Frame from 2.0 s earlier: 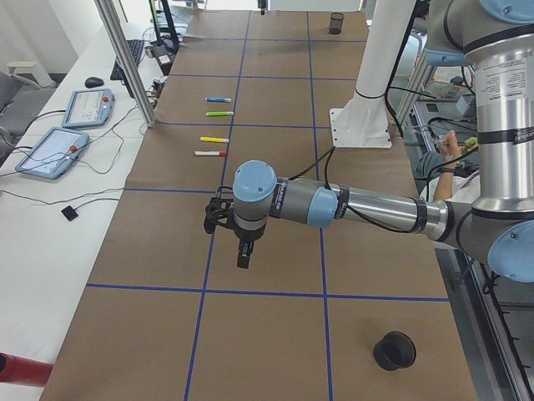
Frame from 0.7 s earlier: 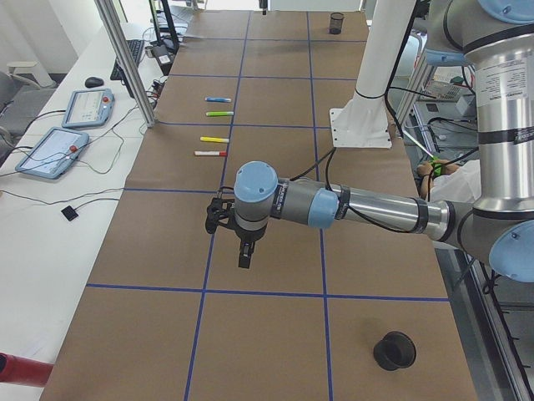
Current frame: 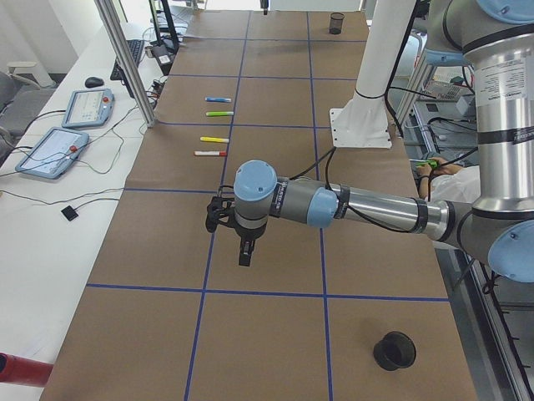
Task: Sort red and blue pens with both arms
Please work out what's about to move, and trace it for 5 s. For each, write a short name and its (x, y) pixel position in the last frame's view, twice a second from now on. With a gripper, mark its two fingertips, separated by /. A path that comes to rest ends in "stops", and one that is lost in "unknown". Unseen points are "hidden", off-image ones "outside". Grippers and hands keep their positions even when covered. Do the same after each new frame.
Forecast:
robot's left gripper: (245, 261)/(250, 232) (245, 246)/(252, 220) (236, 217)/(243, 193) (218, 184)/(227, 164) (207, 161)/(215, 144) (205, 153)/(211, 138) (199, 157)/(204, 142) (200, 159)/(204, 147) (202, 157)/(204, 148) (202, 158)/(204, 150) (203, 156)/(204, 153)

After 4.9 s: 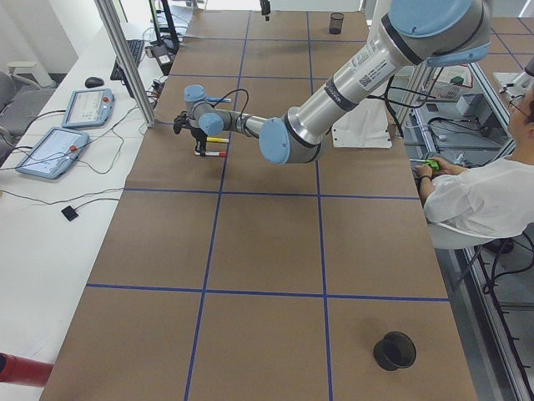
white pen with red cap: (210, 154) (209, 147) (205, 158) (201, 172) (215, 227) (235, 278) (276, 314) (321, 330) (354, 332) (373, 335) (375, 334)
robot's left gripper: (203, 156)/(204, 153) (201, 149)/(202, 147) (202, 148)/(202, 145) (192, 174)/(192, 171) (198, 225)/(200, 221) (228, 283)/(229, 278) (270, 322)/(271, 316) (325, 336)/(325, 330) (354, 337)/(353, 330) (364, 339)/(363, 333) (368, 339)/(366, 333)
robot's right gripper: (269, 22)/(265, 18) (264, 23)/(260, 18) (257, 24)/(254, 18) stops

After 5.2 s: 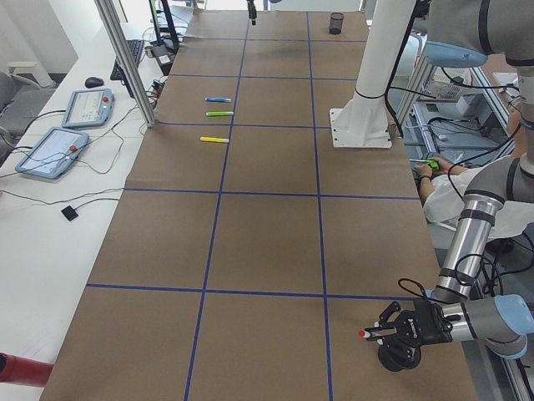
white pen with red cap: (375, 334) (379, 337) (383, 340) (388, 344) (393, 349) (396, 353) stops
robot's left gripper: (366, 338)/(365, 332) (364, 338)/(362, 331) (379, 347)/(377, 340) (384, 355)/(381, 349) (391, 353)/(388, 347) (399, 362)/(388, 342) (392, 375)/(375, 338) (335, 394)/(323, 350) (239, 348)/(241, 308) (201, 302)/(207, 268) (198, 295)/(205, 262)
robot's right gripper: (255, 27)/(252, 21) (255, 27)/(253, 22) (256, 28)/(253, 22) (256, 29)/(254, 23) (256, 30)/(254, 24) (256, 30)/(254, 24) (256, 31)/(254, 25) (252, 36)/(251, 30) (233, 53)/(233, 46) (220, 78)/(222, 70) (212, 95)/(215, 86)

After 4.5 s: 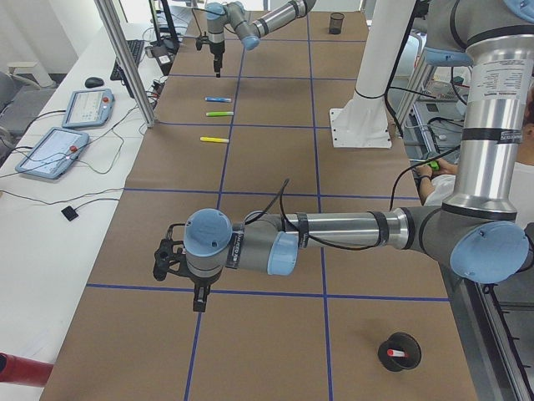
blue pen: (218, 99) (218, 99) (218, 99) (218, 99) (217, 98) (217, 95) (222, 69) (228, 42) (248, 22) (272, 11) (297, 6)
robot's left gripper: (201, 302)/(207, 268) (198, 295)/(205, 262) (198, 294)/(204, 261) (198, 294)/(205, 262) (199, 295)/(206, 262) (200, 295)/(207, 262) (198, 292)/(204, 260) stops
robot's right gripper: (220, 78)/(222, 69) (212, 94)/(215, 86) (211, 100)/(214, 92) (213, 102)/(215, 95) (214, 102)/(215, 98) (211, 99)/(212, 97) (210, 72)/(211, 71) (224, 43)/(225, 41) (241, 24)/(242, 23) (270, 9)/(271, 8) (297, 1)/(298, 0)

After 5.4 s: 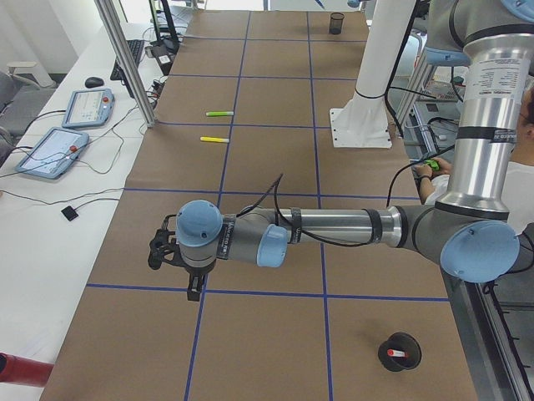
blue pen: (319, 3) (324, 5) (329, 7) (332, 9) (334, 14) (335, 18) stops
robot's left gripper: (196, 292)/(203, 259) (197, 292)/(204, 260) (197, 291)/(204, 259) (198, 289)/(205, 257) (198, 288)/(205, 256) (199, 288)/(206, 255) (199, 287)/(206, 255) (199, 288)/(206, 255) (195, 281)/(202, 249) (190, 276)/(200, 249) (198, 277)/(207, 250)
robot's right gripper: outside (324, 1)/(324, 0) (326, 1)/(327, 0) (329, 4)/(330, 3) (332, 8)/(332, 7) (332, 10)/(334, 8) (329, 7)/(332, 3) outside outside (270, 12)/(270, 7) (269, 22)/(268, 17)

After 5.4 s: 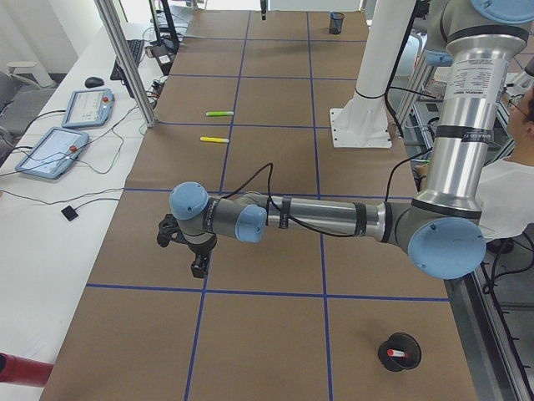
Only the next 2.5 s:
robot's left gripper: (204, 273)/(212, 245) (211, 275)/(220, 248) (218, 276)/(226, 249) (217, 273)/(226, 246) stops
robot's right gripper: (265, 22)/(265, 16) (261, 13)/(260, 7) stops

